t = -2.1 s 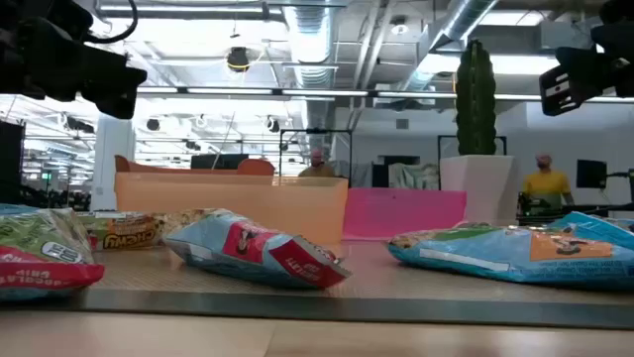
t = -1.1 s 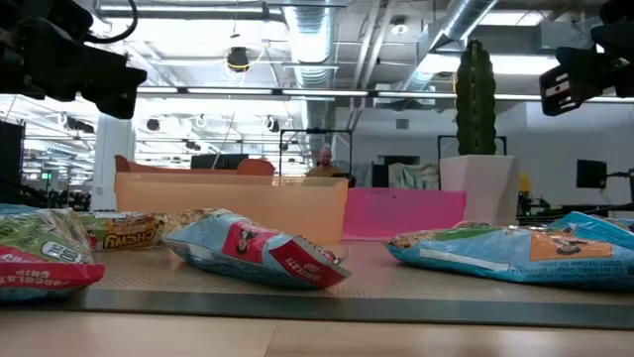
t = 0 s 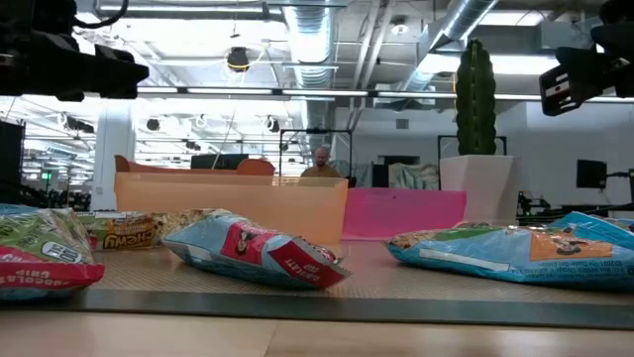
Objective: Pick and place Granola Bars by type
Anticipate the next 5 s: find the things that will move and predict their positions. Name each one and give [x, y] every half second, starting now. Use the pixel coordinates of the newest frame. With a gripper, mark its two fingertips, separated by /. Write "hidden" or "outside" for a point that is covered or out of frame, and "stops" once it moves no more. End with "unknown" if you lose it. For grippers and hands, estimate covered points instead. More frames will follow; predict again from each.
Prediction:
robot's left gripper: [145, 74]/[128, 72] [139, 82]/[125, 59] [143, 86]/[137, 61] [161, 74]/[158, 53] [215, 7]/outside [239, 8]/outside [192, 86]/[185, 74] [159, 116]/[149, 100] [121, 143]/[118, 130] [75, 209]/[71, 206] [73, 213]/[67, 209]

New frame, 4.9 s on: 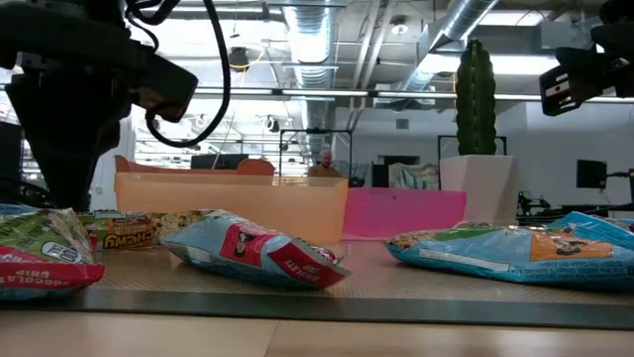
yellow-brown Chewy granola bar: [87, 231] [87, 231] [85, 231] [86, 214] [141, 125] [263, 31] [304, 21] [306, 74] [303, 100] [303, 161] [311, 212]
robot's left gripper: [73, 213]/[67, 209] [74, 231]/[66, 233] [73, 246]/[68, 249] [67, 245]/[65, 246] [151, 147]/[152, 141] outside [316, 24]/[319, 16] [314, 77]/[317, 72] [309, 102]/[313, 98] [311, 175]/[316, 171] [309, 183]/[318, 177]

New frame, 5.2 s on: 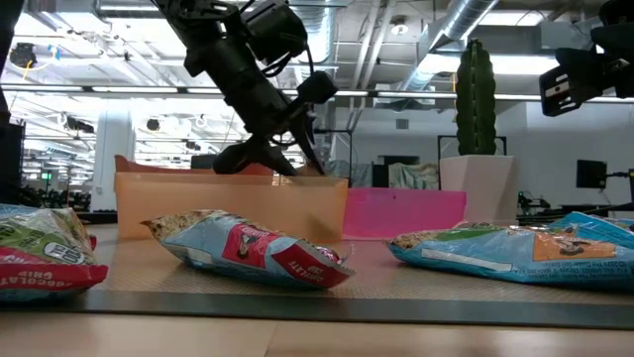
robot's left gripper: [307, 185]/[321, 174] [334, 158]/[349, 141] [339, 44]/[348, 17] [315, 27]/outside [148, 100]/[160, 72] outside outside outside outside outside outside

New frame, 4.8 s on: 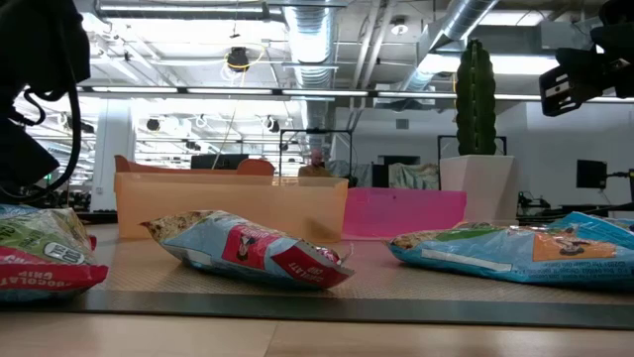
white and brown granola bar: hidden hidden [139, 46] [180, 44] [242, 78] [281, 150] [285, 180] [282, 199] [287, 220] [295, 226] [295, 226]
robot's left gripper: outside outside [135, 81]/[139, 73] [199, 54]/[204, 47] [242, 85]/[247, 79] [293, 147]/[298, 142] [289, 184]/[295, 181] [287, 202]/[293, 199] [283, 205]/[296, 197] [289, 182]/[302, 171] [283, 97]/[289, 76]

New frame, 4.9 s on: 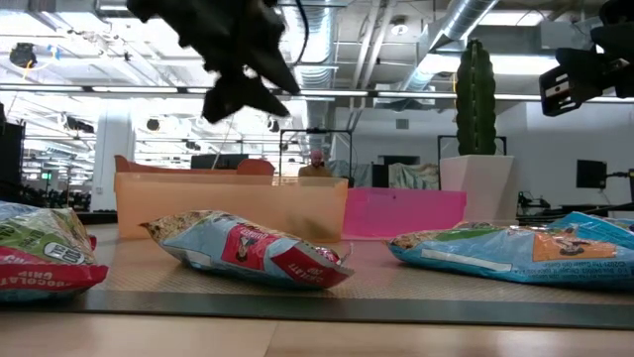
blue granola bar: [18, 226] [18, 226] [18, 226] [18, 226] [18, 226] [18, 226] [18, 226] [18, 226] [22, 224] [48, 190] [134, 92]
robot's left gripper: [288, 114]/[296, 97] [254, 46]/[255, 13] [170, 75]/[184, 41] outside [3, 168]/[29, 164] outside/[41, 183] outside/[35, 241] outside/[12, 249] outside [7, 210]/[13, 208] [143, 109]/[148, 103]

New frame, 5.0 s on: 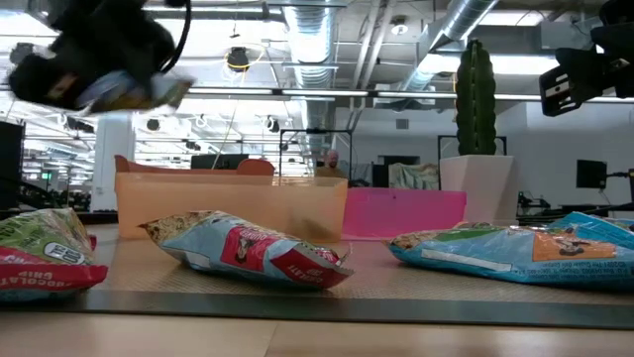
blue granola bar: [134, 92] [203, 51] [229, 61] [231, 72] [205, 90] [194, 116] [183, 142] [172, 168] hidden hidden hidden
robot's left gripper: [143, 109]/[148, 103] [215, 59]/[218, 52] [251, 68]/[254, 63] [239, 82]/[242, 80] [208, 96]/[211, 95] [185, 109]/[188, 109] [180, 135]/[183, 134] [172, 174]/[176, 173] [167, 190]/[171, 190] [167, 190]/[173, 189] [178, 178]/[187, 177]

